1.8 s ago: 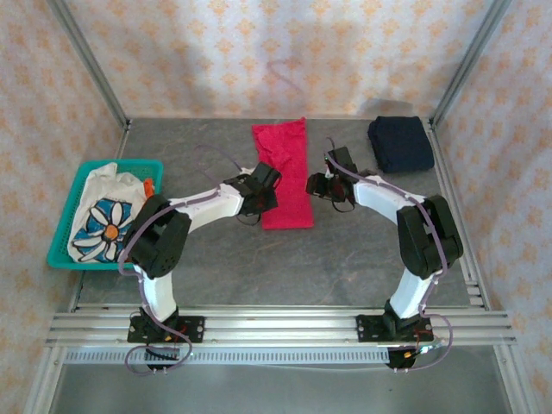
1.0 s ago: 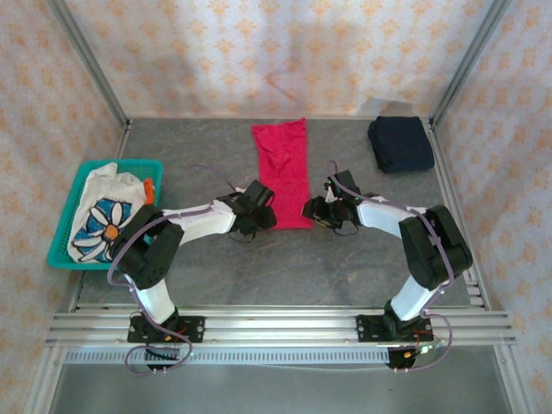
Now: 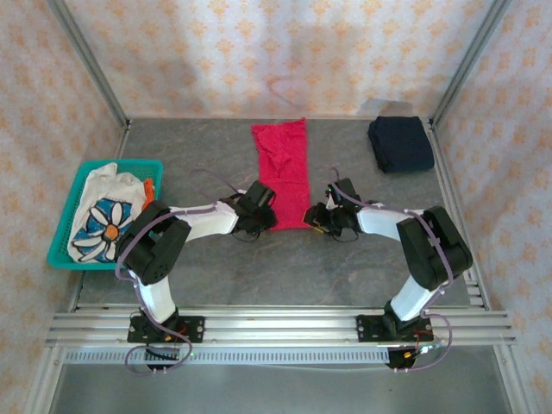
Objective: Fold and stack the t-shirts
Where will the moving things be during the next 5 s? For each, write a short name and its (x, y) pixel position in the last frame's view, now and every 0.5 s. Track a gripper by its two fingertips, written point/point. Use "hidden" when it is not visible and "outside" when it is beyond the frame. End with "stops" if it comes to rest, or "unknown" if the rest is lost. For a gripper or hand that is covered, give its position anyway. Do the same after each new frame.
red t-shirt: (284, 174) (284, 174) (284, 174) (284, 174) (284, 174) (284, 174) (284, 174) (283, 173) (285, 187) (286, 195) (287, 200)
robot's left gripper: (267, 223)/(272, 220) (261, 224)/(270, 220) (255, 226)/(266, 222) (257, 228)/(264, 225) (261, 226)/(263, 225) (261, 225)/(267, 222) (264, 224)/(268, 223) (264, 222)/(264, 222) (255, 224)/(255, 224) (250, 243)/(250, 243) (255, 200)/(255, 200)
robot's right gripper: (305, 221)/(314, 226) (307, 223)/(307, 223) (306, 224)/(306, 224) (306, 224)/(306, 224) (306, 224)/(306, 224) (306, 224)/(306, 224) (306, 224)/(306, 224) (306, 218)/(306, 218) (307, 226)/(307, 226) (310, 248)/(310, 248) (313, 210)/(313, 210)

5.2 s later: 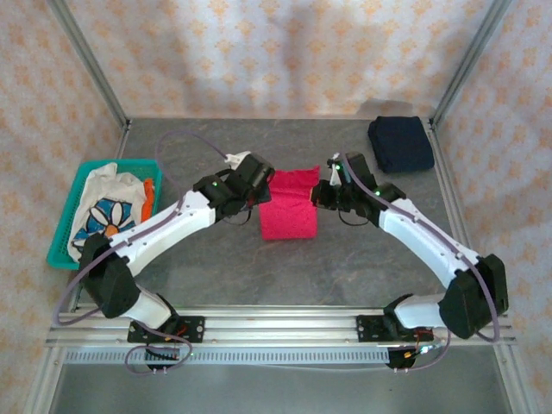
red t-shirt: (287, 203) (292, 203) (295, 201) (296, 205) (295, 202) (294, 197) (293, 190) stops
robot's left gripper: (256, 189)/(256, 189) (264, 181)/(264, 181) (269, 206)/(270, 206) (274, 232)/(274, 232) (265, 205)/(266, 204) (265, 190)/(265, 190) (262, 180)/(263, 180) (250, 178)/(265, 174) (252, 151)/(265, 147) (264, 167)/(269, 166) (265, 190)/(268, 190)
robot's right gripper: (314, 196)/(314, 196) (318, 183)/(318, 183) (331, 207)/(331, 207) (334, 224)/(334, 224) (322, 192)/(322, 192) (316, 175)/(316, 175) (308, 161)/(308, 161) (299, 153)/(313, 157) (311, 173)/(326, 178) (301, 196)/(311, 199) (316, 172)/(328, 176)

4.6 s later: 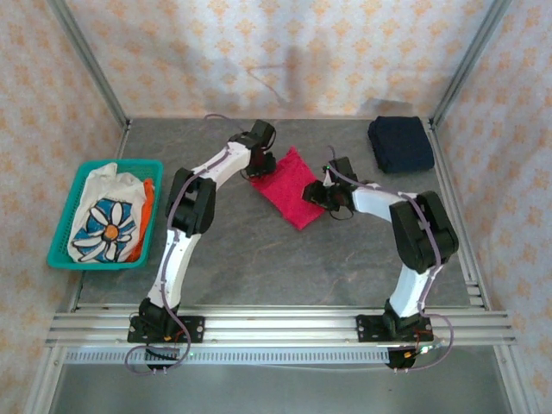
red t-shirt: (288, 187) (294, 188) (299, 188) (296, 188) (293, 188) (292, 188) (295, 188) (295, 188) (294, 186) (291, 186) (287, 186)
robot's left gripper: (264, 172)/(268, 171) (264, 190)/(267, 189) (264, 191)/(266, 189) (265, 191)/(266, 191) (265, 191)/(265, 191) (264, 191)/(264, 190) (236, 191)/(241, 188) (270, 183)/(280, 179) (276, 193)/(277, 192) (272, 176)/(278, 173) (257, 178)/(279, 170)
robot's right gripper: (305, 196)/(315, 200) (312, 173)/(325, 176) (280, 183)/(293, 184) (284, 185)/(284, 185) (270, 177)/(270, 177) (273, 183)/(273, 184) (265, 175)/(276, 179) (311, 161)/(323, 167) (308, 164)/(315, 167) (312, 202)/(319, 204) (310, 170)/(331, 176)

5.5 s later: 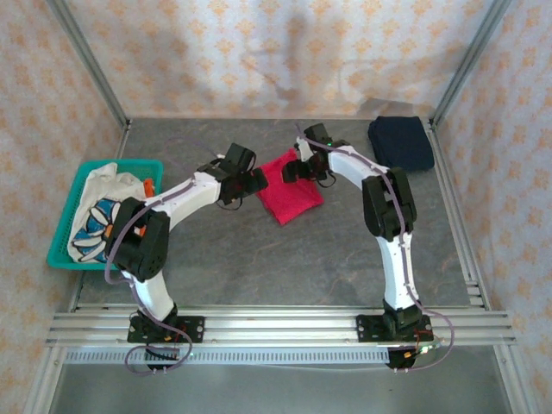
red t-shirt: (287, 186) (286, 189) (297, 187) (344, 152) (371, 130) (383, 129) (391, 131) (396, 133) stops
robot's left gripper: (236, 193)/(260, 182) (223, 200)/(248, 188) (223, 203)/(248, 193) (235, 205)/(261, 197) (240, 206)/(266, 199) (240, 204)/(267, 197) (241, 203)/(268, 196) (241, 203)/(268, 197) (239, 205)/(266, 199) stops
robot's right gripper: (287, 179)/(307, 177) (290, 186)/(297, 184) (307, 179)/(308, 179) (347, 142)/(348, 142) (376, 118)/(377, 118) (397, 121)/(397, 121) (403, 127)/(404, 127) (400, 135)/(420, 130) (389, 116)/(416, 111) (363, 139)/(385, 128) (378, 132)/(378, 132)

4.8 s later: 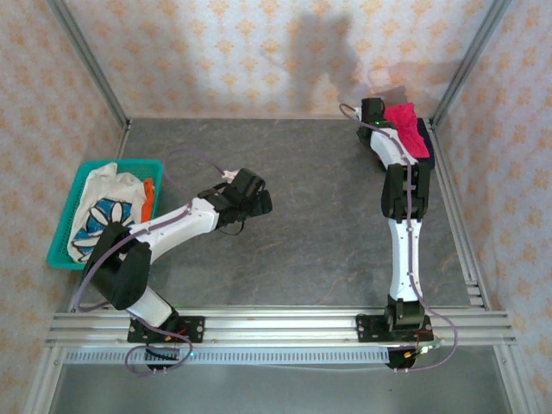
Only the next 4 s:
teal basket of clothes: (106, 214) (106, 214) (106, 214) (106, 214) (106, 214) (106, 214) (111, 209) (115, 204) (120, 198)
robot's left gripper: (237, 208)/(264, 201) (237, 208)/(264, 201) (237, 208)/(264, 201) (237, 208)/(264, 201) (231, 201)/(261, 196) (188, 193)/(221, 188) (147, 209)/(180, 203) (163, 190)/(193, 188) (164, 186)/(194, 183)
robot's right gripper: (372, 137)/(382, 131) (382, 126)/(382, 126) (400, 118)/(400, 118) (377, 134)/(391, 129) (388, 124)/(416, 127) (393, 140)/(420, 151) (398, 173)/(424, 186) (389, 192)/(415, 204) (379, 191)/(406, 200)

